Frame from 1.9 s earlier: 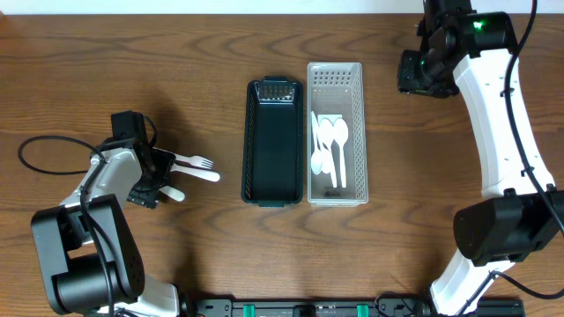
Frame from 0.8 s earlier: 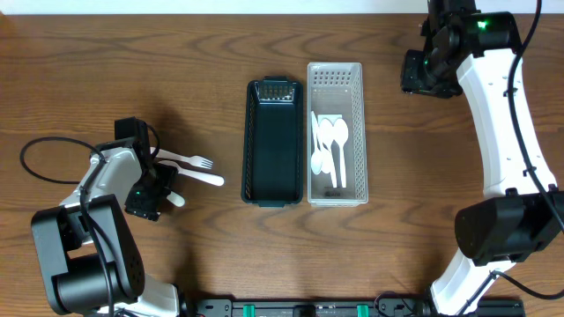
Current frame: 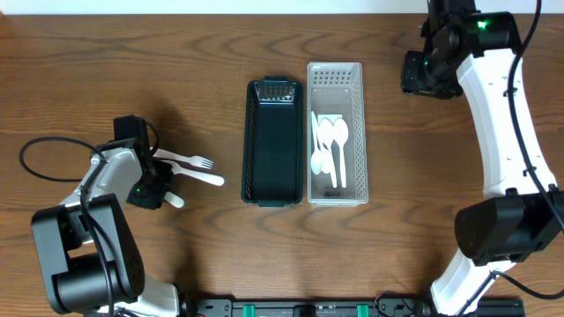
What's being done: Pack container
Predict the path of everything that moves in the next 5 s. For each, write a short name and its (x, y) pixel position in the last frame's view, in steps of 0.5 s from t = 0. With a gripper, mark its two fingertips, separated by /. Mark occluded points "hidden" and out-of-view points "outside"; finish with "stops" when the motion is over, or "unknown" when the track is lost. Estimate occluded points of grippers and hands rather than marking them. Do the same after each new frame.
white plastic fork: (155, 186) (154, 187) (153, 186) (174, 152) (232, 142) (271, 144) (271, 150) stops
robot's left gripper: (156, 199)/(162, 186) (157, 191)/(159, 187) (158, 193)/(159, 189) (169, 160)/(173, 158) (263, 121)/(267, 121) (265, 146)/(280, 148) (248, 135)/(275, 143) (81, 137)/(124, 124) (102, 169)/(138, 160) (119, 164)/(152, 158) (117, 166)/(148, 158)
robot's right gripper: (407, 87)/(425, 90) (407, 87)/(425, 90) (407, 87)/(425, 90) (407, 83)/(425, 87) (419, 81)/(435, 86) (420, 82)/(437, 87) (420, 82)/(436, 87) (420, 82)/(436, 87) (420, 79)/(438, 84) (426, 82)/(443, 87) (428, 83)/(445, 89)

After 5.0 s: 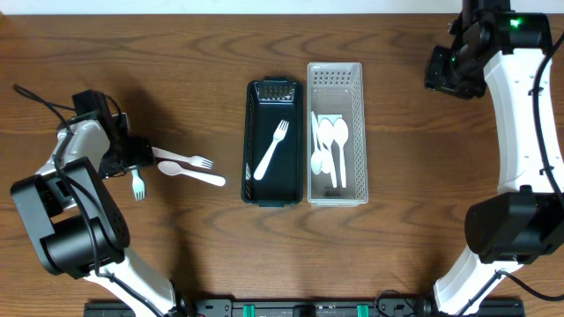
mint green plastic fork: (135, 169) (135, 169) (137, 172) (139, 175) (167, 130) (256, 115) (280, 136) (273, 138) stops
robot's left gripper: (117, 166)/(148, 158) (126, 163)/(143, 158) (132, 169)/(142, 167) (138, 173)/(141, 172) (157, 132)/(160, 132) (276, 109)/(277, 109) (276, 136)/(285, 137) (266, 122)/(279, 124) (139, 141)/(161, 119) (174, 183)/(182, 157) (178, 192)/(185, 167)
robot's right gripper: (428, 83)/(445, 89) (428, 84)/(445, 89) (428, 84)/(445, 89) (428, 84)/(445, 89) (430, 82)/(446, 87) (430, 83)/(446, 88) (430, 85)/(446, 90) (431, 85)/(448, 90) (439, 85)/(456, 91) stops

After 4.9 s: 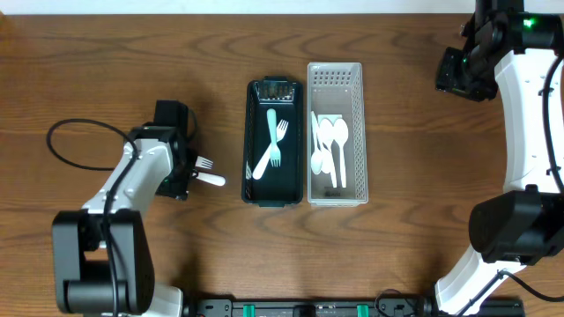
white plastic spoon: (191, 173) (191, 173) (191, 173) (191, 158) (232, 128) (268, 137) (278, 153) stops
robot's left gripper: (177, 191)/(184, 166) (181, 187)/(188, 165) (185, 173)/(186, 170) (185, 172)/(187, 169) (233, 88)/(235, 88) (277, 131)/(279, 132) (267, 139)/(284, 146) (216, 84)/(239, 81) (173, 131)/(180, 107) (196, 154)/(200, 128) (195, 171)/(201, 146)

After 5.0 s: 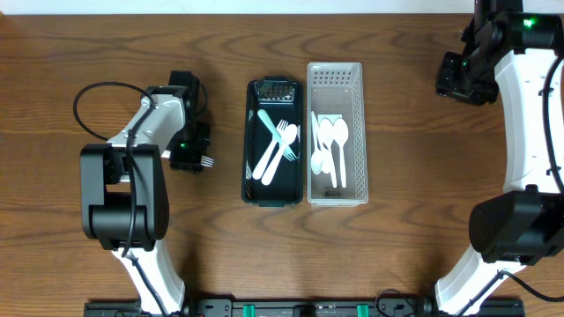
white plastic fork: (180, 156) (181, 154) (182, 152) (183, 151) (186, 145) (204, 116) (232, 122) (259, 127) (275, 130) stops
robot's left gripper: (195, 171)/(201, 146) (195, 162)/(202, 142) (199, 159)/(203, 147) (202, 156)/(204, 149) (202, 153)/(205, 146) (229, 113)/(237, 109) (277, 130)/(285, 132) (266, 144)/(287, 150) (231, 94)/(270, 105) (110, 34)/(165, 23) (88, 75)/(146, 59)
robot's right gripper: (439, 91)/(457, 97) (440, 92)/(457, 98) (440, 92)/(457, 97) (439, 92)/(457, 97) (439, 90)/(457, 95) (439, 88)/(457, 94) (439, 89)/(457, 95) (439, 90)/(457, 96) (430, 50)/(448, 53) outside outside

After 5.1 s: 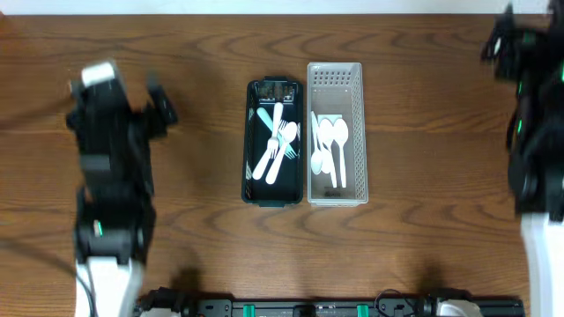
robot's left gripper: (91, 94)/(149, 78) (107, 171)/(160, 156) (104, 172)/(157, 157) (104, 172)/(157, 157) (104, 172)/(157, 157) (104, 173)/(157, 157) (104, 173)/(157, 157) (104, 173)/(157, 157) (119, 196)/(171, 185) (157, 177)/(207, 184) (161, 178)/(209, 184)
robot's right gripper: (506, 11)/outside (456, 124)/(513, 131) (430, 187)/(481, 189) (429, 221)/(480, 221) (426, 195)/(482, 192) (404, 179)/(455, 171) (400, 182)/(450, 172) stops

